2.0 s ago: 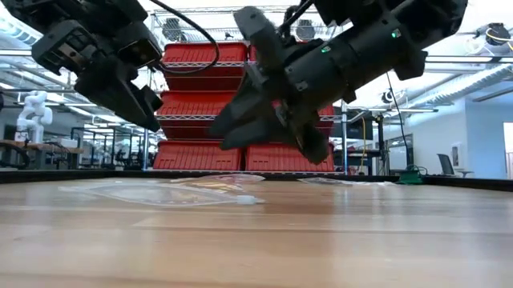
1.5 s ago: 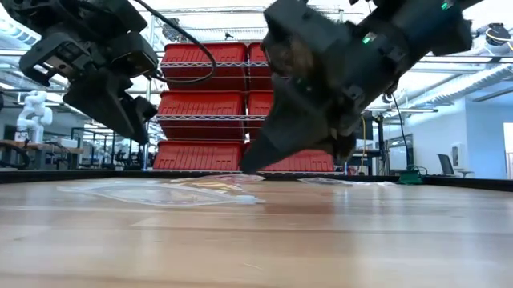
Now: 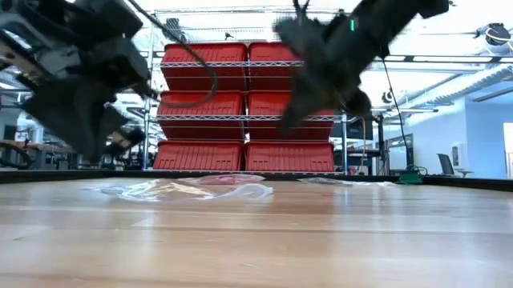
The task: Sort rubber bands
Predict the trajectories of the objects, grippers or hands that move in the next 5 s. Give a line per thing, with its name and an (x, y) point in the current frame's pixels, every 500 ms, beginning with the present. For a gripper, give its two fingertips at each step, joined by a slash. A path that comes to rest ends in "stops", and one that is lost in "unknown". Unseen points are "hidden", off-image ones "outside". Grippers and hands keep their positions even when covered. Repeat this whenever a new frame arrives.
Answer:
clear zip bag of yellow rubber bands: (180, 191) (180, 191) (204, 186) (208, 190) (208, 190) (207, 188) (207, 182) (211, 160) (215, 142) stops
robot's left gripper: (102, 163)/(96, 159) (182, 164)/(182, 164) (141, 188)/(141, 188) (163, 138)/(163, 138) (153, 151)/(153, 151) (168, 146)/(163, 140) (177, 143)/(172, 136) (183, 108)/(172, 96) (179, 92)/(170, 82) (177, 87)/(177, 86) (173, 86)/(173, 86)
robot's right gripper: (281, 135)/(281, 135) (180, 186)/(180, 186) (278, 182)/(278, 182) (270, 163)/(270, 163) (248, 163)/(253, 166) (245, 180)/(259, 189) (220, 160)/(221, 161) (205, 76)/(205, 76) (212, 81)/(212, 81) (206, 76)/(209, 77) (176, 71)/(189, 80)

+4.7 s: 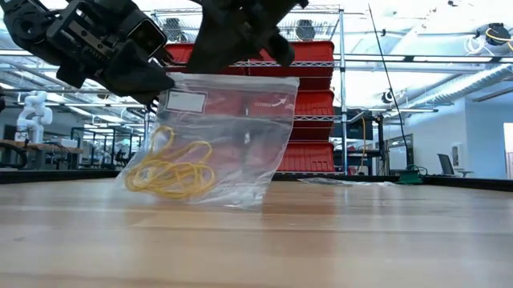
clear zip bag of yellow rubber bands: (216, 140) (218, 139) (221, 138) (224, 138) (214, 143) (218, 140) (216, 139) (210, 142) (209, 144) (202, 143) (192, 140)
robot's right gripper: (191, 69)/(201, 74) (171, 66)/(183, 75) (174, 79)/(183, 85) (180, 81)/(181, 82) (193, 89)/(194, 90) (228, 93)/(228, 93) (205, 57)/(213, 66) (193, 64)/(206, 76) (197, 87)/(201, 90) (217, 100)/(218, 100) (257, 115)/(258, 116)

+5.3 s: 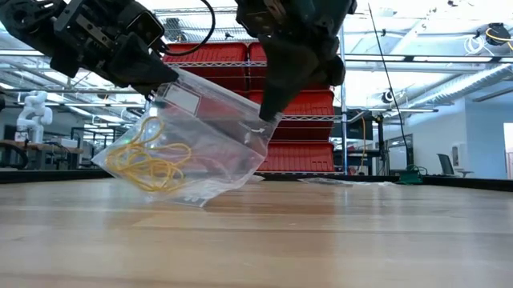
clear zip bag of yellow rubber bands: (191, 138) (192, 142) (200, 158) (208, 174) (211, 189) (206, 189) (224, 189) (251, 188) (279, 188) (290, 188) (290, 188)
clear zip bag of red rubber bands: (218, 179) (218, 179) (218, 179) (218, 179) (218, 179) (217, 179) (213, 177) (203, 179) (194, 181) (189, 182) (189, 182)
robot's left gripper: (178, 76)/(178, 76) (178, 85)/(178, 85) (181, 104)/(181, 104) (193, 141)/(192, 140) (203, 139)/(207, 139) (210, 159)/(210, 159) (198, 180)/(198, 180) (162, 177)/(162, 178) (196, 160)/(196, 160) (176, 189)/(176, 188) (198, 159)/(198, 159)
robot's right gripper: (272, 120)/(272, 120) (277, 122)/(278, 122) (285, 130)/(286, 130) (301, 147)/(302, 144) (290, 171)/(290, 171) (240, 175)/(240, 175) (285, 198)/(285, 198) (333, 161)/(333, 161) (287, 169)/(287, 169) (289, 183)/(289, 183) (284, 182)/(284, 182)

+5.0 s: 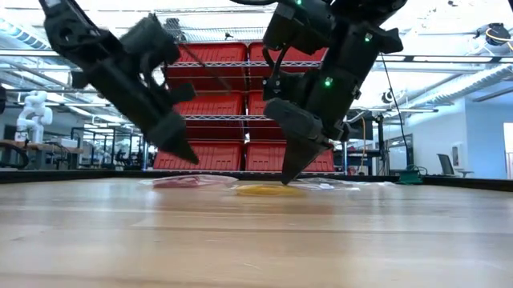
clear zip bag of yellow rubber bands: (290, 188) (290, 188) (290, 188) (287, 186) (285, 188) (285, 188) (285, 188) (285, 189) (281, 190) (276, 189) (272, 188)
clear zip bag of red rubber bands: (189, 182) (172, 182) (156, 183) stops
clear zip bag of black rubber bands: (347, 182) (347, 182) (347, 182) (347, 182) (347, 182) (347, 182) (345, 182) (387, 185) (416, 190) (427, 193) (429, 193)
robot's left gripper: (198, 159)/(198, 159) (175, 187)/(175, 187) (160, 183)/(160, 183) (164, 178)/(164, 178) (171, 149)/(171, 149) (176, 142)/(176, 142) (182, 143)/(182, 143) stops
robot's right gripper: (284, 182)/(284, 182) (284, 181)/(284, 181) (280, 182)/(280, 182) (267, 191)/(267, 191) (260, 175)/(260, 175) (313, 162)/(313, 162) (324, 179)/(324, 179) (366, 198)/(366, 198) (395, 164)/(395, 164) (330, 186)/(330, 186) (294, 178)/(294, 178)

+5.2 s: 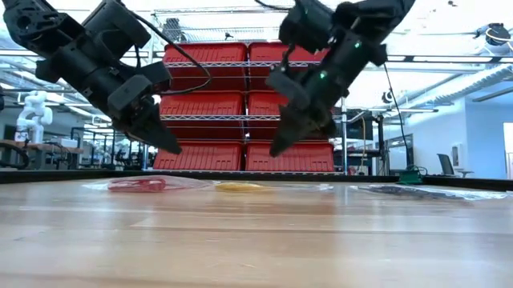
clear zip bag of yellow rubber bands: (271, 187) (274, 188) (279, 188) stops
clear zip bag of black rubber bands: (429, 193) (429, 193) (429, 193) (429, 193) (429, 193) (429, 193) (429, 193) (429, 193) (432, 192) (426, 191) (415, 190)
robot's right gripper: (272, 156)/(272, 156) (294, 198)/(294, 198) (309, 159)/(309, 159) (303, 186)/(303, 186) (290, 190)/(290, 190) (289, 182)/(289, 182) (349, 157)/(349, 157) (449, 193)/(449, 193) (443, 198)/(443, 198) (422, 197)/(422, 197) (401, 192)/(401, 192)

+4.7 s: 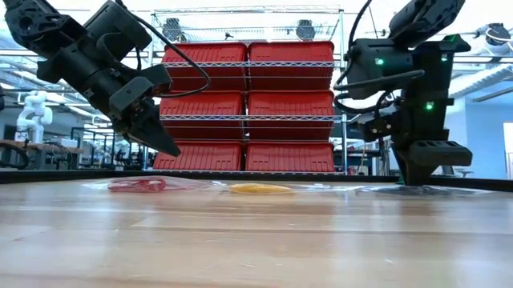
robot's left gripper: (179, 153)/(179, 153) (179, 153)/(179, 153) (181, 151)/(181, 151) (190, 134)/(190, 134) (158, 40)/(158, 40) (136, 40)/(136, 39) (133, 58)/(133, 58) (131, 63)/(131, 63) (133, 83)/(134, 83) (139, 80)/(139, 80) (140, 90)/(140, 90)
robot's right gripper: (413, 197)/(413, 197) (408, 191)/(408, 191) (419, 192)/(419, 192) (408, 161)/(408, 161) (410, 87)/(410, 87) (381, 55)/(381, 55) (387, 53)/(387, 53) (385, 90)/(385, 90) (384, 93)/(384, 93) (385, 91)/(385, 91) (384, 96)/(384, 96)

